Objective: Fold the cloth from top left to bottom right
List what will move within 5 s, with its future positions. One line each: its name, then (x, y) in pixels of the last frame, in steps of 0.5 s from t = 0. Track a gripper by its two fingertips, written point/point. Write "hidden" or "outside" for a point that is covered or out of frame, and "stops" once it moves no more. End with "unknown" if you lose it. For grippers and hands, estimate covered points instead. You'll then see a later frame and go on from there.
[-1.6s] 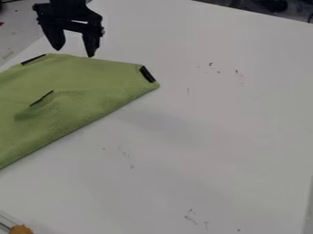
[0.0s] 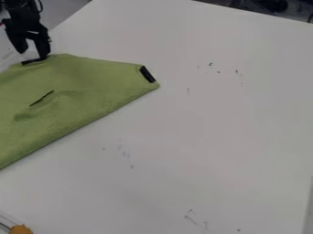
green cloth with black strips: (55, 100) (55, 100) (55, 100) (55, 100) (55, 100) (55, 100) (54, 99) (53, 94) (56, 93) (61, 95) (69, 108)
black robot gripper: (22, 53)/(44, 59) (23, 53)/(44, 58) (24, 52)/(43, 57) (26, 52)/(42, 57) (30, 55)/(40, 57) (27, 59)/(49, 64) (35, 61)/(49, 64) (40, 56)/(46, 57) (55, 54)/(59, 55) (74, 65)/(80, 67) (90, 102)/(107, 103)

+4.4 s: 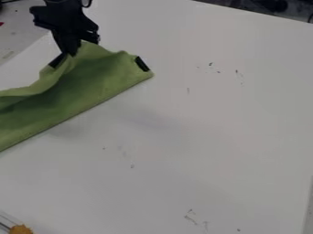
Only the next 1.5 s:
green cloth with black strips: (60, 92) (67, 105) (72, 113) (72, 113)
black robot gripper: (68, 54)/(74, 56) (90, 100)/(102, 101) (89, 104)/(119, 108) (87, 103)/(124, 109)

